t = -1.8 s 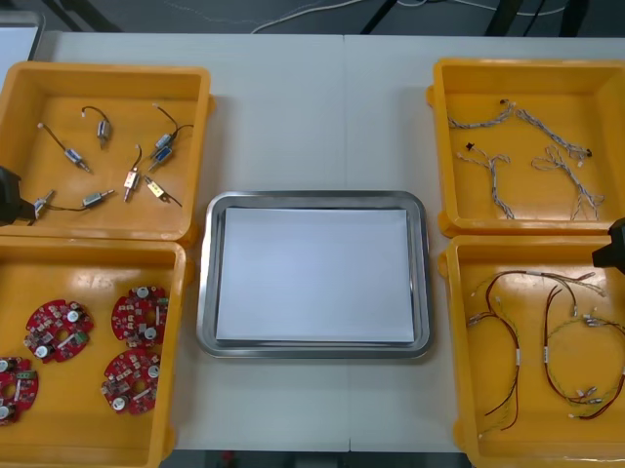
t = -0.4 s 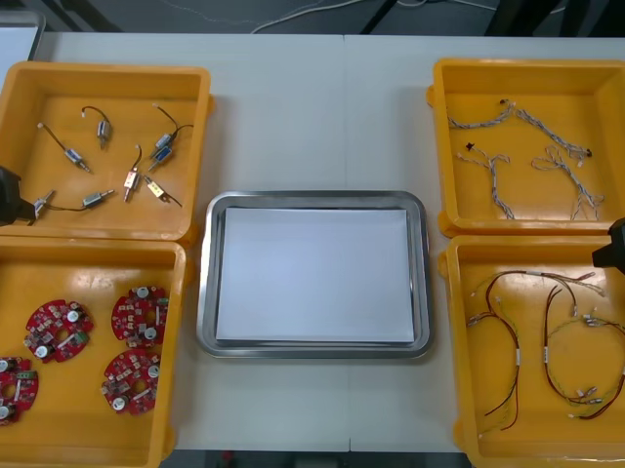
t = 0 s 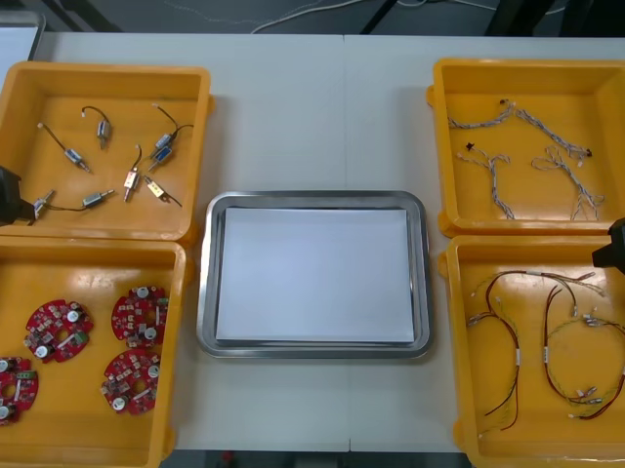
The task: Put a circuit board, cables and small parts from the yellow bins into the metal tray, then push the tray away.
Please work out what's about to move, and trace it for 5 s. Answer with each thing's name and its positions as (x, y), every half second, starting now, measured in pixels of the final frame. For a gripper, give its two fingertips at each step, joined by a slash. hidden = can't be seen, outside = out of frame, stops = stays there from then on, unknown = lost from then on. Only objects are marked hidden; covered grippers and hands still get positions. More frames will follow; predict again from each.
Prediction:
robot's left gripper: (30, 215)/outside (30, 215)/outside (30, 215)/outside (31, 215)/outside (50, 222)/(12, 232) (19, 279)/outside (10, 307)/outside (69, 332)/(35, 354) (88, 333)/(57, 354) (99, 332)/(69, 353) (99, 325)/(70, 344)
robot's right gripper: (595, 262)/outside (595, 262)/outside (595, 262)/outside (595, 262)/outside (583, 286)/(620, 288) (566, 325)/(601, 327) (543, 338)/(576, 342) (536, 355)/(569, 358) (529, 359)/(562, 363) (527, 359)/(559, 363) (543, 361)/(544, 361)

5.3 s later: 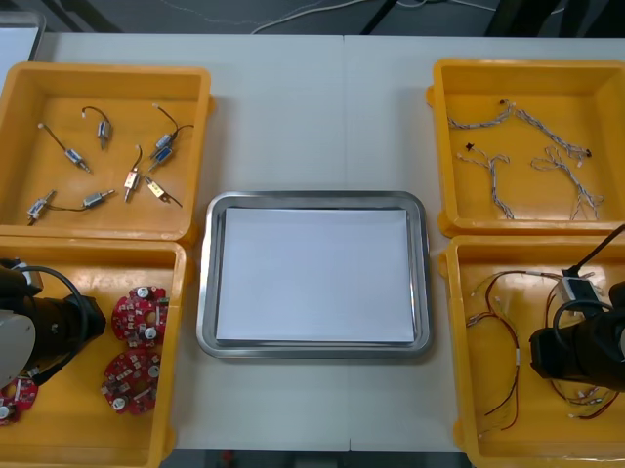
red round circuit board: hidden hidden hidden hidden (32, 248) (53, 240) (74, 232) (131, 237) hidden hidden hidden
red, black and yellow cable: (562, 355) (570, 340) (587, 319) (603, 298) (603, 281) (576, 273) (549, 265) stops
robot's left gripper: (94, 327)/(75, 340) (82, 330)/(78, 332) (53, 325)/(49, 328) (28, 303)/(23, 304) (56, 269)/(52, 270) (76, 278)/(71, 280) (94, 246)/(89, 246) (152, 251)/(148, 252) (221, 252)/(216, 252) (262, 280)/(258, 279) (281, 292)/(277, 291)
robot's right gripper: (544, 362)/(545, 362) (566, 354)/(567, 354) (597, 353)/(598, 353) (617, 318)/(618, 318) (610, 310)/(611, 309) (575, 284)/(576, 284) (554, 289)/(555, 288) stops

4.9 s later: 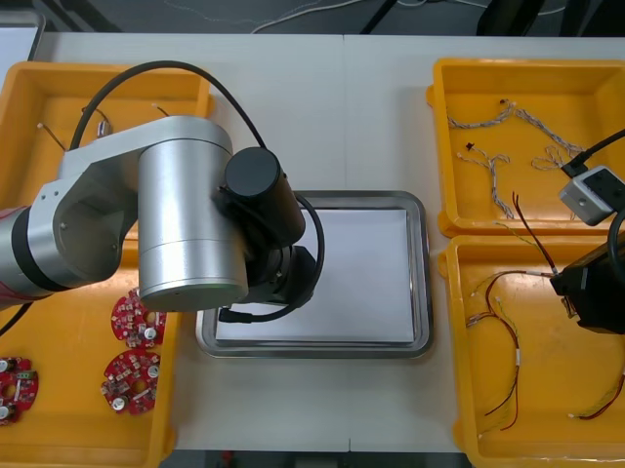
red, black and yellow cable: (549, 263) (549, 263) (549, 263) (549, 263) (549, 263) (549, 263) (549, 263) (528, 269) (493, 278) hidden hidden
robot's left gripper: (282, 289)/(277, 289) (274, 302)/(270, 302) (265, 315)/(261, 315) (264, 316)/(261, 315) (268, 316)/(264, 316) (282, 316)/(250, 313) (287, 292)/(251, 292) (229, 228)/(190, 234) (142, 183)/(102, 186) (82, 180)/(42, 186) (56, 173)/(17, 175)
robot's right gripper: (554, 286)/(555, 286) (554, 286)/(555, 285) (554, 286)/(555, 285) (554, 286)/(555, 285) (554, 286)/(555, 285) (554, 286)/(555, 285) (554, 286)/(555, 285) (555, 286)/(555, 285) (507, 302)/(508, 301) (445, 311)/(445, 310) (387, 309)/(387, 308)

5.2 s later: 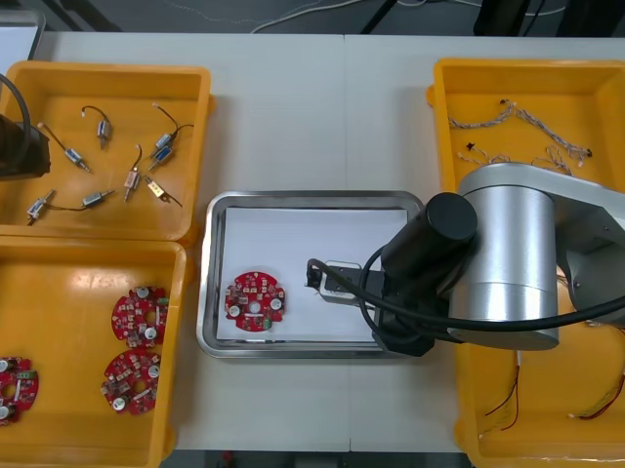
robot's left gripper: (43, 167)/(5, 172) (25, 165)/outside (19, 181)/outside (27, 193)/outside (49, 210)/(14, 210) (62, 216)/(28, 215) (58, 200)/(23, 199) (54, 203)/(20, 203) (54, 205)/(21, 205) (67, 210)/(34, 208) (61, 212)/(28, 211)
robot's right gripper: (384, 314)/(384, 313) (382, 312)/(382, 311) (360, 321)/(360, 320) (358, 338)/(360, 306) (369, 325)/(372, 290) (416, 276)/(428, 244) (495, 273)/(522, 252) (557, 260)/(593, 253) (593, 230)/outside (598, 217)/outside (609, 198)/outside

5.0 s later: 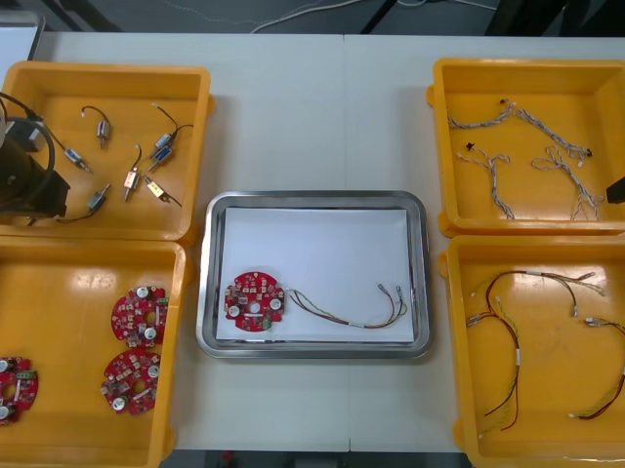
small solenoid with lead: (41, 208) (40, 207) (40, 207) (41, 205) (42, 204) (48, 200) (62, 191) (68, 188) (72, 186) stops
robot's left gripper: (61, 212)/(28, 211) (51, 214)/(19, 211) (43, 217)/(11, 215) (26, 216)/(25, 216) (30, 215)/(30, 215) (57, 196)/(57, 196) (88, 176)/(87, 176) (100, 169)/(100, 169) (113, 171)/(85, 170) (59, 169)/(25, 170) (19, 163)/outside
robot's right gripper: (609, 198)/outside (582, 168)/(618, 171) (571, 157)/(604, 157) (586, 163)/(617, 159) (592, 170)/(622, 165) (564, 179)/(592, 175) (560, 191)/(587, 186) (559, 188)/(587, 184) (568, 188)/(571, 188) (561, 186)/(561, 186) (569, 174)/(570, 174)

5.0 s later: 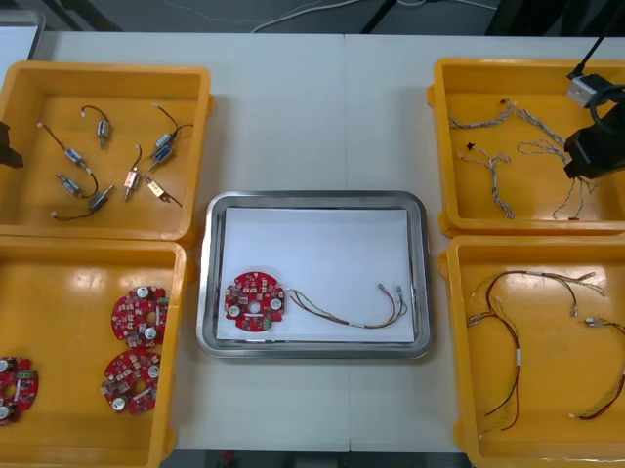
small solenoid with lead: (72, 185) (72, 185) (72, 185) (72, 186) (71, 187) (67, 189) (65, 178) (65, 167) (80, 162) (150, 181) (224, 201)
white twisted cable: (563, 173) (581, 169) (571, 161) (552, 157) (542, 166) (525, 172) stops
robot's left gripper: (19, 163)/outside (35, 161)/(12, 185) (54, 171)/(28, 190) (78, 170)/(52, 188) (82, 179)/(58, 196) (69, 190)/(60, 197) (70, 184)/(62, 189) (68, 164)/(59, 170) (86, 155)/(74, 160) (166, 175)/(154, 178) (240, 202)/(229, 203)
robot's right gripper: (569, 174)/(570, 174) (591, 171)/(592, 171) (581, 154)/(582, 153) (564, 158)/(564, 157) (561, 167)/(562, 167) (541, 176)/(541, 175) stops

